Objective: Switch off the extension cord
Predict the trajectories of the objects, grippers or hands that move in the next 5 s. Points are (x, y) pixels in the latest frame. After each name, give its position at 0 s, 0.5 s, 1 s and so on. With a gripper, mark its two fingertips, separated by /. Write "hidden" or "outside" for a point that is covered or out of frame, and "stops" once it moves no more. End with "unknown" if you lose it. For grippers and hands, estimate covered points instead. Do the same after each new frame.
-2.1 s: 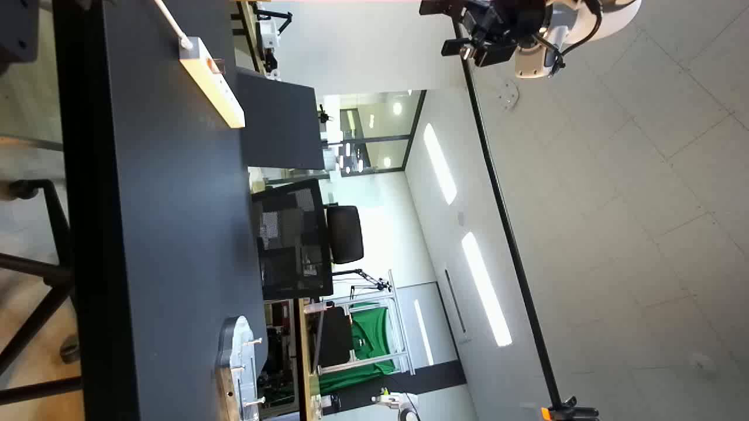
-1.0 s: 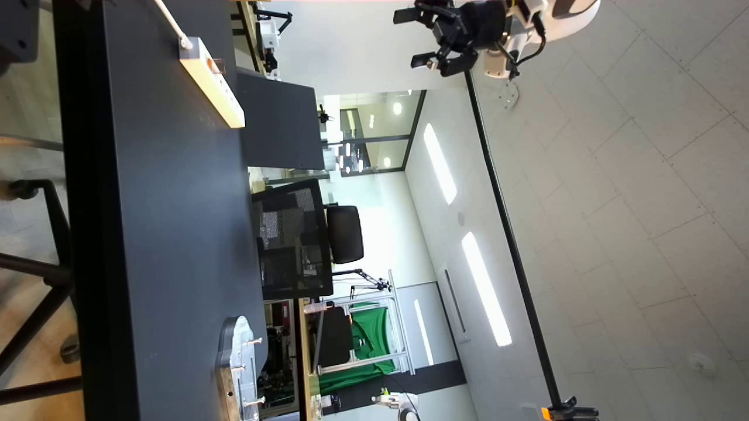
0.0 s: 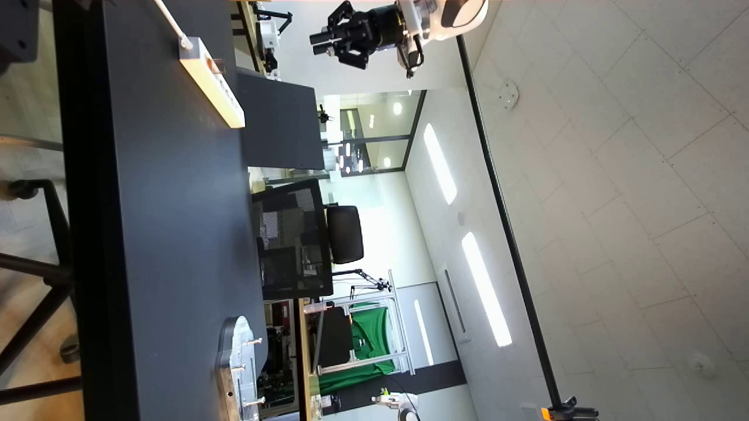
black robot gripper: (314, 49)/(310, 41) (310, 47)/(309, 42) (310, 47)/(309, 42) (308, 46)/(307, 41) (291, 45)/(290, 41) (267, 45)/(266, 40) (242, 45)/(241, 40) (224, 51)/(223, 46) (216, 60)/(214, 55) (209, 63)/(208, 58) (209, 63)/(208, 58)

